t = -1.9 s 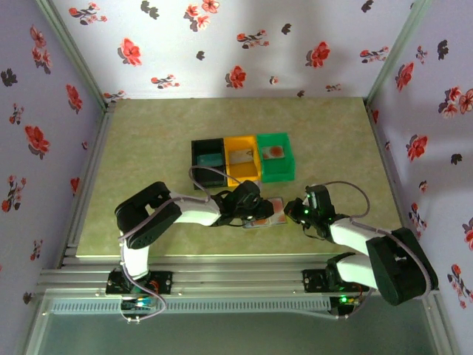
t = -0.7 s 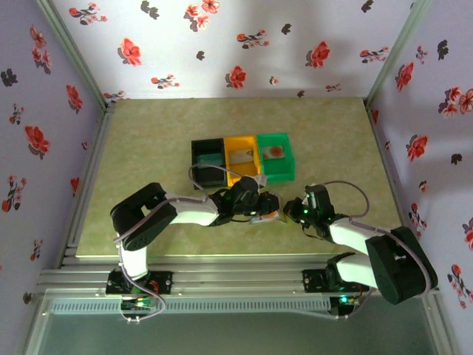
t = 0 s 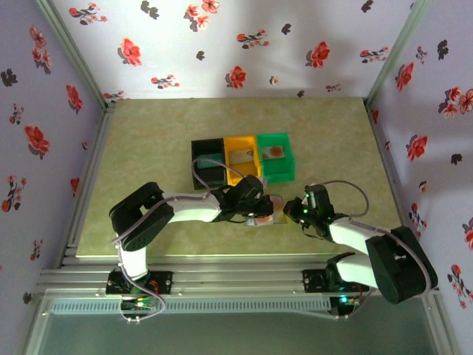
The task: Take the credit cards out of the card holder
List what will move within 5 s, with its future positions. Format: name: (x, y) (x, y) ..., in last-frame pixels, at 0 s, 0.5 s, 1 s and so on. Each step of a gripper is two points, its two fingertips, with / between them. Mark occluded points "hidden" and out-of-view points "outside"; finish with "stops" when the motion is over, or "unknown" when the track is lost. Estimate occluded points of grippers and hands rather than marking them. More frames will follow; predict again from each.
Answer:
white card with red circles: (273, 209) (270, 209) (264, 206) (258, 204) (260, 206) (262, 206) (265, 207) (258, 214) (252, 220) (254, 211) (261, 194)
robot's left gripper: (273, 210)/(273, 210) (267, 210)/(267, 210) (259, 207)/(260, 206) (252, 203)/(252, 203) (255, 206)/(255, 206) (255, 207)/(255, 207) (249, 204)/(255, 204) (237, 210)/(245, 213) (239, 215)/(246, 218) (235, 215)/(242, 219) (250, 212)/(256, 216)
robot's right gripper: (285, 209)/(285, 209) (285, 208)/(285, 209) (285, 208)/(285, 209) (277, 201)/(283, 205) (267, 200)/(273, 202) (264, 202)/(265, 202) (266, 204)/(266, 204) (260, 211)/(260, 211) (251, 218)/(251, 218) (256, 206)/(256, 206) (264, 191)/(264, 191)

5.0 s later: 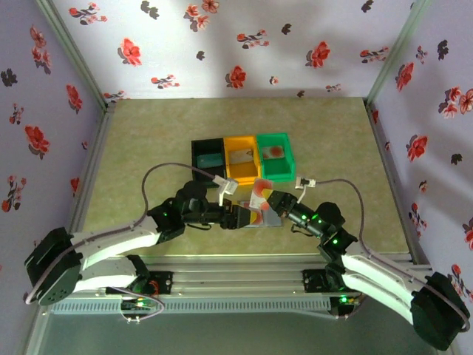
white card with red circles: (261, 194) (262, 192) (266, 191) (268, 191) (250, 192) (239, 218) (236, 228) (236, 230) (240, 223) (258, 194) (276, 165)
robot's left gripper: (250, 212)/(257, 216) (256, 203)/(262, 206) (259, 200)/(261, 200) (261, 198)/(261, 198) (240, 196)/(240, 196) (229, 222)/(229, 222) (226, 229)/(226, 229) (227, 231)/(227, 231) (221, 226)/(227, 231) (188, 191)/(209, 202) (170, 185)/(195, 193)
robot's right gripper: (264, 191)/(264, 191) (265, 189)/(265, 189) (270, 189)/(270, 189) (271, 188)/(271, 188) (274, 199)/(279, 198) (254, 214)/(260, 209) (246, 222)/(249, 217) (244, 222)/(245, 220) (245, 219)/(245, 219) (280, 177)/(280, 177) (285, 157)/(285, 157)

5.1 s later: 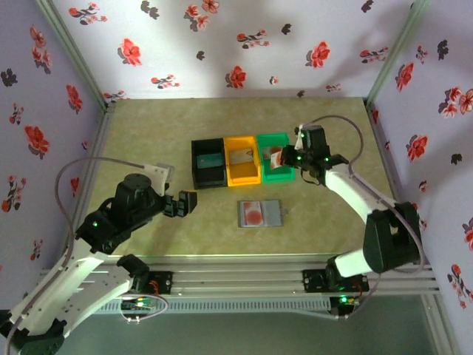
white card with red circles: (279, 159) (276, 155) (273, 151) stops
robot's left gripper: (169, 185)/(195, 192) (167, 184)/(193, 191) (167, 184)/(193, 190) (166, 183)/(192, 189) (167, 186)/(193, 192) (174, 190)/(199, 197) (185, 196)/(210, 203) (204, 210)/(229, 216) (210, 213)/(235, 217) (215, 212)/(241, 215) (217, 216)/(242, 220)
robot's right gripper: (284, 154)/(284, 154) (276, 138)/(277, 138) (274, 142)/(274, 143) (273, 143)/(274, 144) (273, 140)/(278, 142) (280, 128)/(289, 131) (267, 164)/(276, 167) (258, 189)/(266, 191) (258, 205)/(264, 206) (259, 209)/(263, 210) (260, 210)/(264, 212)

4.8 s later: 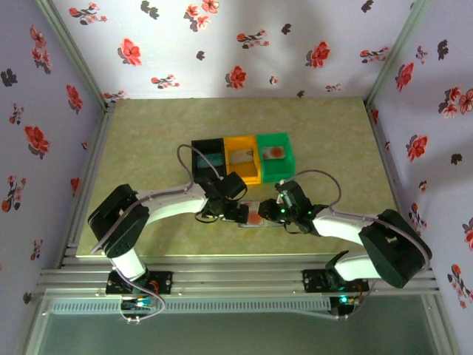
robot's right gripper: (259, 210)/(264, 211) (259, 211)/(263, 212) (259, 211)/(260, 211) (255, 207)/(257, 208) (254, 206)/(255, 207) (253, 207)/(255, 207) (253, 207)/(254, 207) (254, 208)/(254, 209) (259, 216)/(260, 216) (264, 217)/(264, 217) (271, 213)/(271, 213)

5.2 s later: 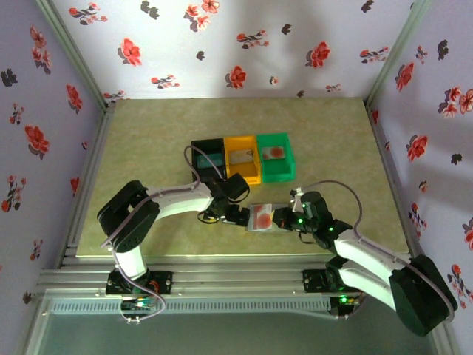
second white card with red circles: (263, 217) (268, 218) (264, 219) (260, 217) (259, 216) (260, 215) (267, 214) (272, 214) (267, 211) (260, 205) (257, 201)
robot's left gripper: (217, 218)/(242, 222) (218, 218)/(243, 222) (218, 218)/(243, 222) (222, 218)/(247, 220) (221, 222)/(246, 224) (220, 223)/(245, 225) (220, 224)/(245, 226) (219, 222)/(244, 223) (214, 218)/(238, 218) (232, 212)/(250, 211) (249, 206)/(262, 206)
robot's right gripper: (272, 215)/(273, 215) (279, 216)/(280, 216) (276, 217)/(276, 217) (267, 215)/(268, 215) (267, 214)/(267, 214) (268, 213)/(268, 213) (273, 211)/(274, 211) (279, 212)/(279, 212) (276, 210)/(276, 210) (268, 202)/(269, 202) (266, 198)/(266, 198)

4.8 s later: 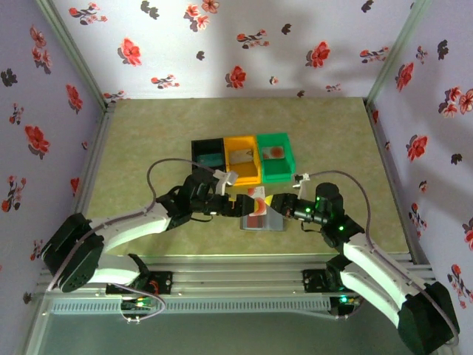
second white card with red circles: (257, 201) (256, 200) (256, 200) (256, 200) (256, 200) (251, 185) (253, 178) (257, 180) (260, 181) (261, 179) (262, 177)
robot's left gripper: (244, 207)/(258, 207) (254, 203)/(264, 202) (256, 202)/(262, 202) (257, 203)/(259, 203) (258, 202)/(258, 202) (253, 188)/(253, 188) (255, 179)/(256, 179) (262, 183)/(262, 183) (265, 183)/(265, 183) stops
robot's right gripper: (266, 199)/(267, 199) (265, 198)/(265, 198) (265, 198)/(265, 198) (265, 198)/(265, 198) (266, 198)/(266, 198) (265, 196)/(270, 198) (265, 196)/(267, 195) (267, 190)/(269, 190) (267, 189)/(268, 189) stops

